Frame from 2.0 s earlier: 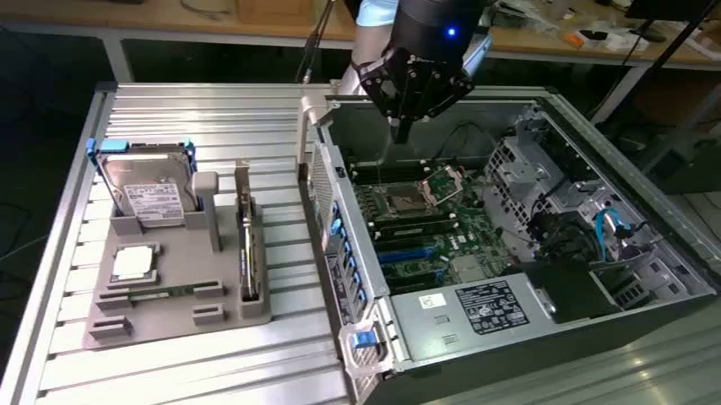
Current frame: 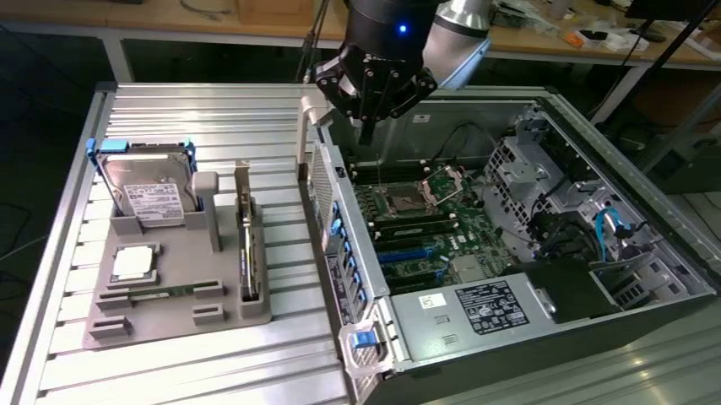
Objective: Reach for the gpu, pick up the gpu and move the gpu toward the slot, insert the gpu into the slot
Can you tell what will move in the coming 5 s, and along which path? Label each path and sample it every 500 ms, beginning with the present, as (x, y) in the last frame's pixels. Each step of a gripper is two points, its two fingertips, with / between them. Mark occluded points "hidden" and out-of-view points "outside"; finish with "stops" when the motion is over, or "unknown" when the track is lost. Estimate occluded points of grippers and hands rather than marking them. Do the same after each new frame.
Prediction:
gripper: (361, 139)/(361, 139) (352, 140)/(352, 140) (340, 140)/(339, 140) (329, 141)/(328, 141) (319, 141)/(319, 141) (310, 142)/(309, 142) (287, 143)/(287, 143) (277, 143)/(276, 143) (266, 144)/(266, 144) (253, 144)/(253, 145) (240, 145)/(239, 145)

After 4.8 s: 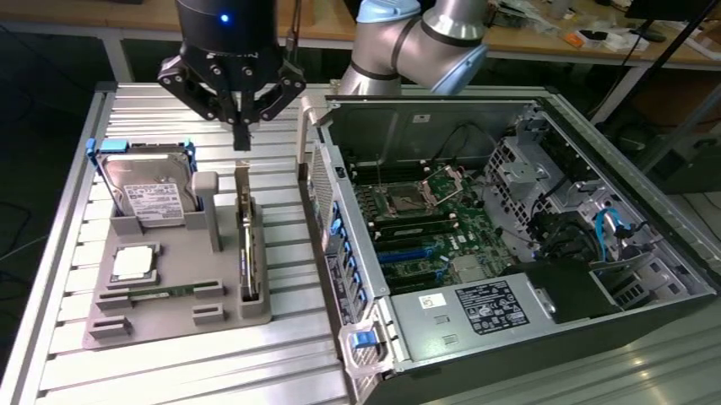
gripper: (245, 145)/(244, 145) (232, 146)/(231, 146) (228, 146)/(227, 146) (228, 146)/(227, 146) (228, 146)/(227, 146) (236, 146)/(219, 146) (247, 144)/(207, 145) (252, 144)/(201, 145) (251, 146)/(200, 148) (249, 149)/(199, 151) (250, 157)/(200, 159)

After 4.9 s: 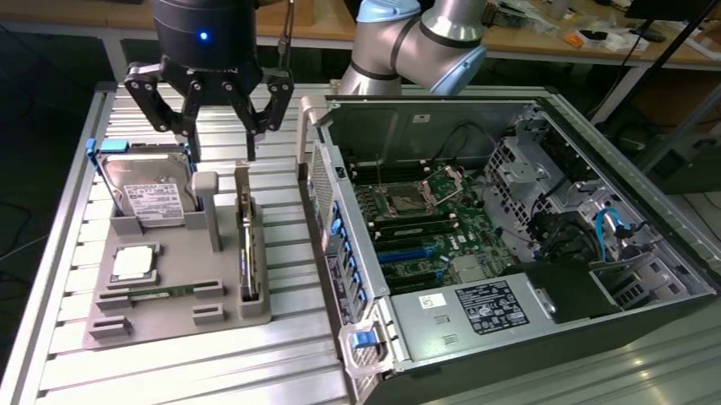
gripper: (250, 155)/(200, 157) (250, 162)/(202, 164) (250, 168)/(203, 170) (251, 175)/(204, 178) (251, 181)/(205, 184) (252, 188)/(207, 191) (253, 196)/(208, 199) (254, 205)/(209, 209) (255, 216)/(210, 220) (256, 224)/(212, 228) (258, 230)/(214, 234)

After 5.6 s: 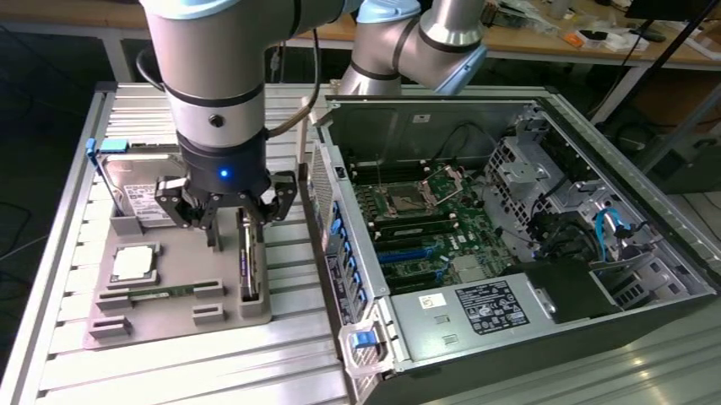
gripper: (259, 236)/(216, 240) (260, 240)/(217, 244) (263, 242)/(222, 246) (265, 245)/(224, 250) (265, 249)/(225, 253) (265, 251)/(225, 255) (265, 251)/(225, 255) (262, 251)/(228, 255) (254, 253)/(237, 255) stops

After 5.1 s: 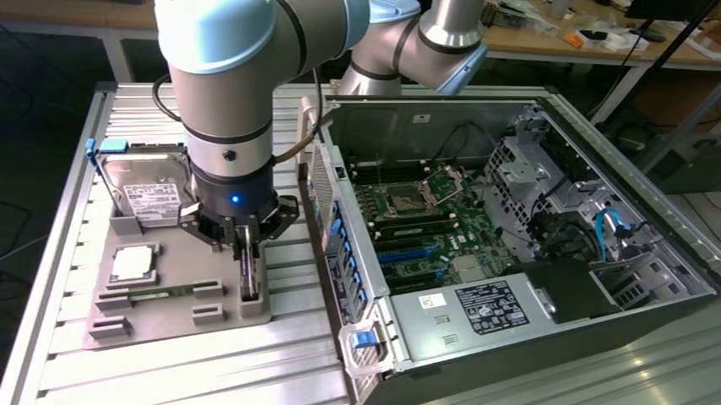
graphics card: (246, 234) (246, 234) (246, 233) (246, 233) (245, 231) (245, 229) (245, 228) (244, 224) (242, 220) (241, 216) (240, 212)
gripper: (252, 253)/(238, 255) (252, 253)/(238, 255) (252, 253)/(238, 255) (252, 252)/(238, 254) (252, 250)/(238, 252) (252, 248)/(238, 249) (252, 245)/(237, 247) (251, 242)/(237, 244) (251, 238)/(236, 240) (250, 232)/(235, 233) (250, 226)/(235, 228)

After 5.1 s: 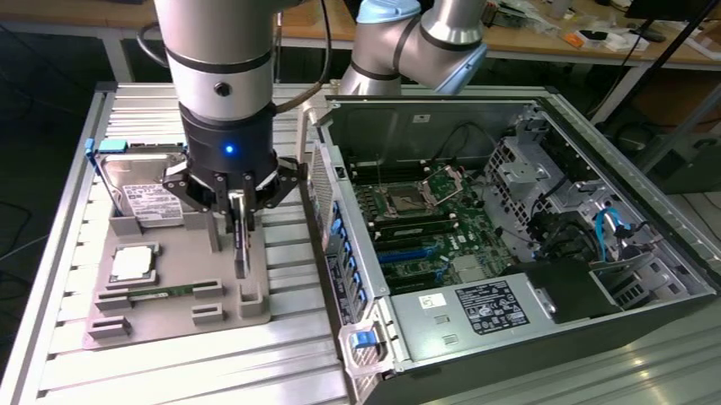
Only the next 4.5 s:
graphics card: (240, 211) (239, 204) (238, 197) (236, 189) (235, 179) (234, 170) (231, 159) (230, 148) (230, 139) (231, 130)
gripper: (250, 225)/(234, 226) (249, 217)/(233, 218) (248, 208)/(232, 209) (247, 197)/(230, 198) (246, 187)/(229, 188) (245, 176)/(227, 177) (243, 163)/(225, 164) (242, 150)/(223, 151) (241, 136)/(220, 137) (244, 132)/(223, 132)

